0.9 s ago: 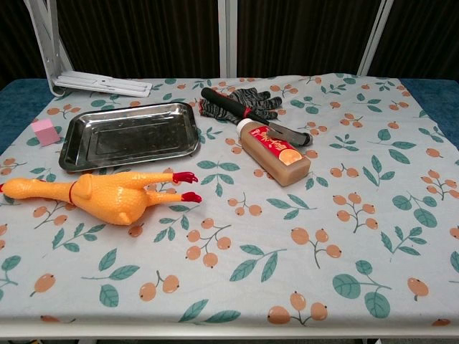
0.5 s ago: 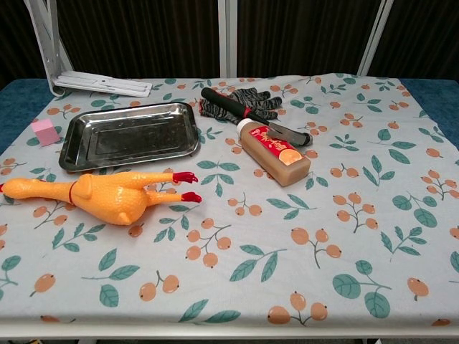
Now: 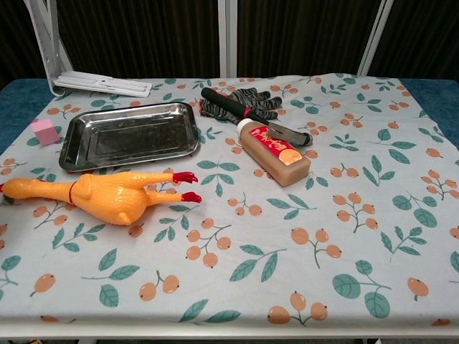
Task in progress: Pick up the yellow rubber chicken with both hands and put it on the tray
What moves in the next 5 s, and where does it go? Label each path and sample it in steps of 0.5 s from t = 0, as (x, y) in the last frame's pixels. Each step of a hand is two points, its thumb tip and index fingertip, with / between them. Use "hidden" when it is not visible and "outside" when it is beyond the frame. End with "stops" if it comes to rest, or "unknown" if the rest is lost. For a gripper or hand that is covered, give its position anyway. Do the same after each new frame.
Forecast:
yellow rubber chicken: (102, 195) (102, 195) (102, 195) (102, 194) (103, 186) (98, 176) (145, 133) (187, 96) (190, 92) (191, 94) (191, 98)
left robot hand: outside (45, 207)/(77, 160) (48, 209)/(72, 172) (49, 209)/(70, 181) (53, 201)/(60, 186) (37, 196)/(43, 181) (82, 154)/(89, 134) (122, 116)/(128, 95) (125, 111)/(132, 91) stops
right robot hand: outside outside outside outside outside outside outside (312, 104)/(302, 6) (267, 112)/(235, 26) (239, 122)/(196, 52) (235, 128)/(196, 69)

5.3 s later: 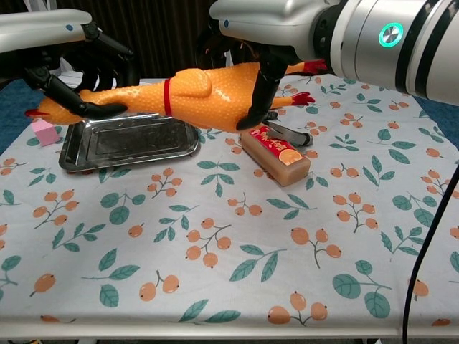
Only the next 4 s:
yellow rubber chicken: (192, 97) (190, 94) (190, 97) (189, 105) (189, 100) (174, 95) (137, 94) (130, 111) (129, 131)
left robot hand: (128, 107)/(134, 90) (126, 107)/(132, 89) (126, 109)/(133, 91) (128, 110)/(134, 92) (125, 106)/(132, 89) (111, 104)/(116, 88) (89, 105)/(91, 90) (92, 117)/(93, 104) (93, 137)/(101, 85)
right robot hand: (237, 128)/(199, 67) (246, 128)/(188, 28) (233, 124)/(191, 55) (228, 135)/(192, 80) (231, 127)/(197, 62) (262, 108)/(218, 9) (349, 71)/(348, 0) outside outside

